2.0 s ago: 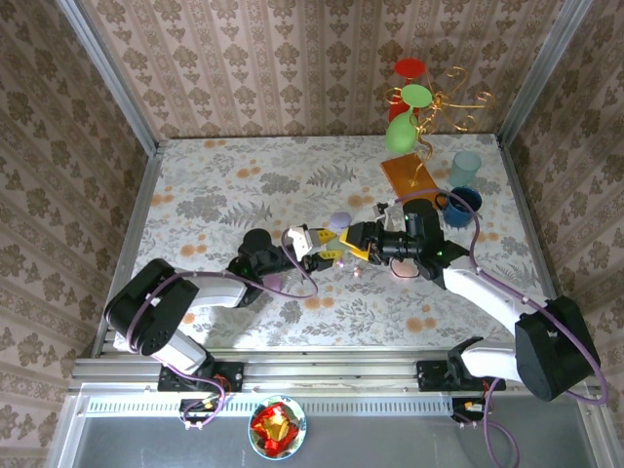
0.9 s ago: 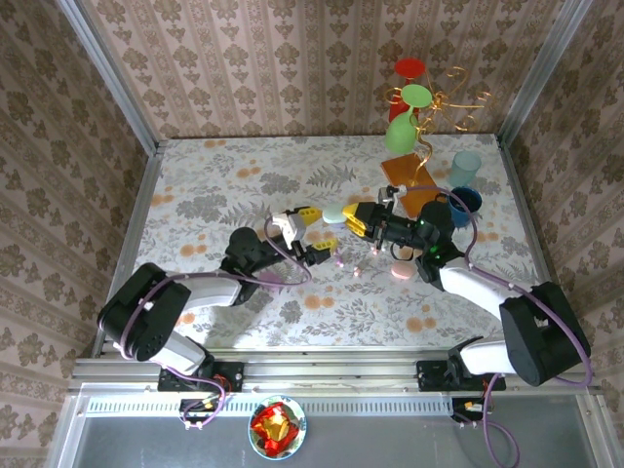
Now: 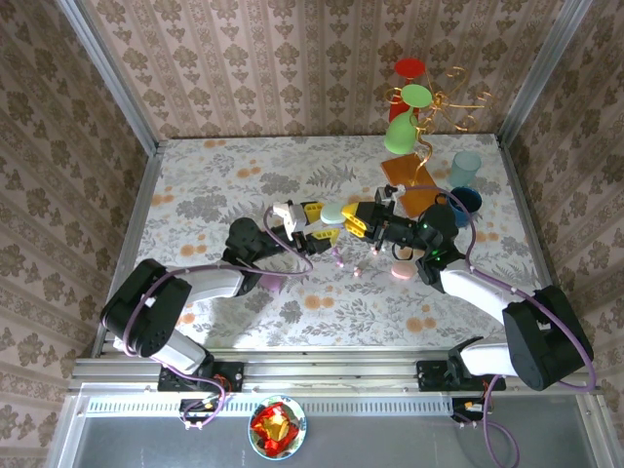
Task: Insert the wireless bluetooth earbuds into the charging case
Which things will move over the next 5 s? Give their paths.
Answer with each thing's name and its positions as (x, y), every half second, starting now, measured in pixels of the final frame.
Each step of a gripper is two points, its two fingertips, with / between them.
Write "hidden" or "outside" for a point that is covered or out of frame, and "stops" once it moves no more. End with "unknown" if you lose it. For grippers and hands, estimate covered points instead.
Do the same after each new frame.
mint green charging case: (333, 214) (332, 216) (332, 216) (333, 216) (332, 217) (331, 224) (331, 227) (330, 226) stops
robot's left gripper: (332, 210)/(339, 229) (332, 210)/(339, 227) (334, 214)/(338, 226) (334, 214)/(339, 228) (334, 216)/(338, 228) (332, 224)/(336, 235) (331, 226)/(334, 238) stops
robot's right gripper: (343, 212)/(342, 217) (342, 215)/(341, 219) (342, 215)/(341, 220) (342, 216)/(341, 220) (343, 212)/(342, 225) (347, 216)/(361, 208) (339, 237)/(356, 213) (340, 228)/(361, 203) (334, 235)/(353, 209) (335, 225)/(357, 199) (334, 212)/(357, 189)

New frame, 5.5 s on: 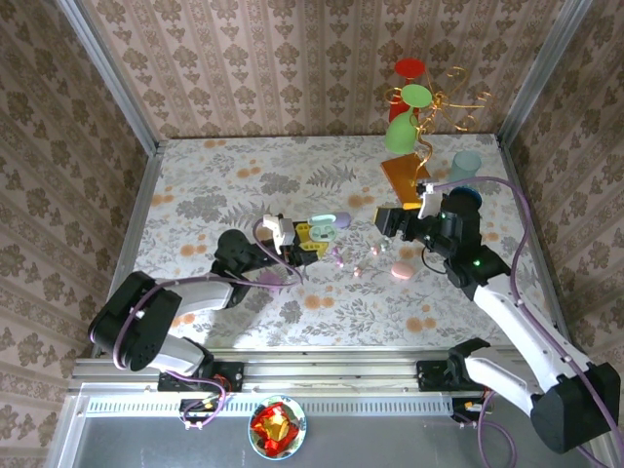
robot's right gripper: (378, 209)/(403, 206) (383, 239)/(401, 247) (375, 237)/(391, 245) (370, 235)/(385, 241) (373, 242)/(391, 242) (382, 239)/(394, 234) (377, 242)/(385, 237) stops

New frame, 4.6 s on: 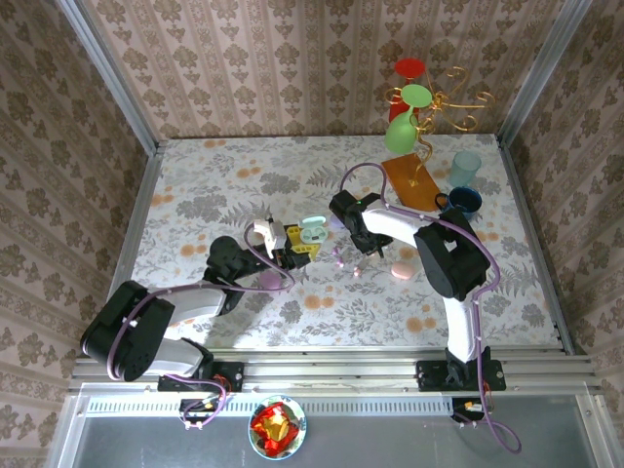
mint green earbud: hidden hidden (389, 248) (393, 250) (395, 251) (396, 251) hidden hidden (402, 251) stops
robot's right gripper: (378, 245)/(385, 240) (379, 244)/(384, 241) (383, 242)/(385, 240) (389, 244)/(396, 240) (387, 246)/(401, 239) (394, 245)/(406, 240) (396, 247)/(407, 242) (401, 250)/(411, 245) (396, 246)/(407, 241) stops

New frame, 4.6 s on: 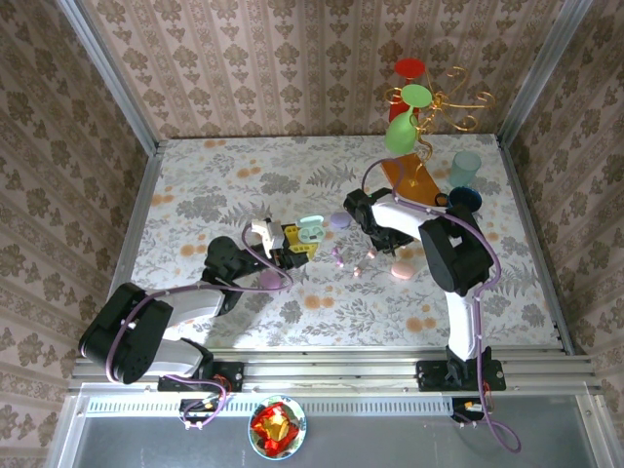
mint green charging case: (311, 230) (311, 230) (310, 231) (311, 231) (312, 232) (315, 228) (319, 219) (322, 214) stops
mint green earbud: (402, 249) (402, 246) (401, 246) hidden hidden hidden hidden (335, 217) (321, 217) (314, 217) (315, 218)
robot's left gripper: (312, 232)/(316, 243) (312, 232)/(316, 243) (311, 232)/(315, 243) (311, 234)/(315, 244) (311, 234)/(315, 244) (316, 229)/(320, 239) (320, 219)/(324, 229) (321, 215)/(326, 225) stops
robot's right gripper: (399, 245)/(408, 241) (396, 242)/(406, 238) (397, 243)/(405, 239) (401, 243)/(405, 241) (397, 244)/(400, 243) (378, 231)/(382, 231) (363, 215)/(366, 216) (334, 215)/(337, 216) (319, 214)/(322, 214) stops

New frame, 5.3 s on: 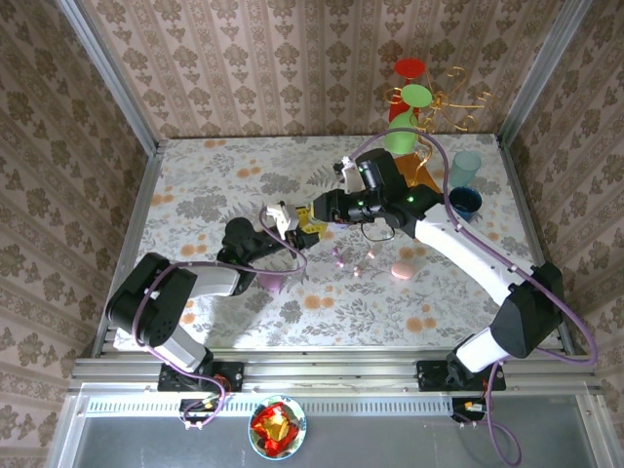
mint green charging case: (322, 214) (318, 214) (309, 221) (292, 228) (290, 228) (290, 229) (288, 228) (289, 225) (295, 225) (298, 228) (298, 229)
mint green earbud: (315, 218) (312, 220) (303, 228) (287, 235) (285, 235) (285, 236) (283, 235) (284, 232) (290, 231) (293, 234) (293, 235)
mint green earbud: (391, 236) (391, 236) (391, 236) (391, 236) hidden hidden hidden hidden (311, 229) (304, 233) (304, 235)
robot's left gripper: (320, 214)/(325, 224) (318, 217)/(323, 227) (308, 224)/(314, 234) (292, 230)/(299, 239) (290, 231)/(296, 239) (290, 231)/(296, 240) (290, 232)/(297, 240) (289, 228)/(295, 237) (295, 227)/(301, 237) (300, 232)/(304, 242) (300, 233)/(304, 243)
robot's right gripper: (313, 211)/(322, 212) (370, 201)/(382, 205) (388, 226)/(402, 229) (384, 230)/(396, 226) (386, 233)/(395, 229) (388, 236)/(395, 232) (389, 235)/(393, 233) (363, 221)/(369, 220) (325, 224)/(329, 223) (304, 226)/(307, 224) (306, 231)/(310, 229)

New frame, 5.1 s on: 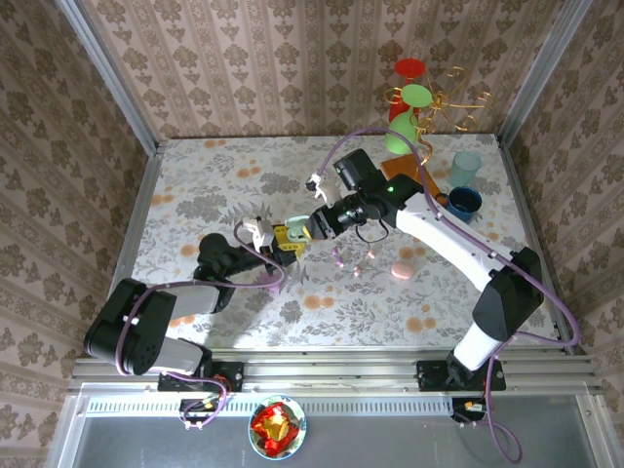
mint green charging case: (298, 229) (298, 229) (298, 229) (301, 233) (303, 222) (307, 214) (314, 211) (368, 218) (390, 233) (396, 238) (396, 239)
robot's left gripper: (300, 233)/(304, 243) (300, 232)/(304, 242) (300, 232)/(304, 242) (303, 233)/(307, 243) (303, 224)/(308, 234) (309, 212)/(314, 222) (308, 207)/(317, 225) (303, 212)/(320, 241) (306, 224)/(323, 253) (286, 215)/(315, 235) (245, 252)/(281, 247)
robot's right gripper: (306, 232)/(310, 229) (304, 228)/(318, 221) (294, 210)/(308, 204) (298, 223)/(308, 219) (320, 208)/(332, 214) (310, 205)/(316, 215) (315, 207)/(316, 211) (370, 214)/(373, 218) (392, 229)/(395, 233) (395, 223)/(413, 239) (380, 228)/(403, 238)

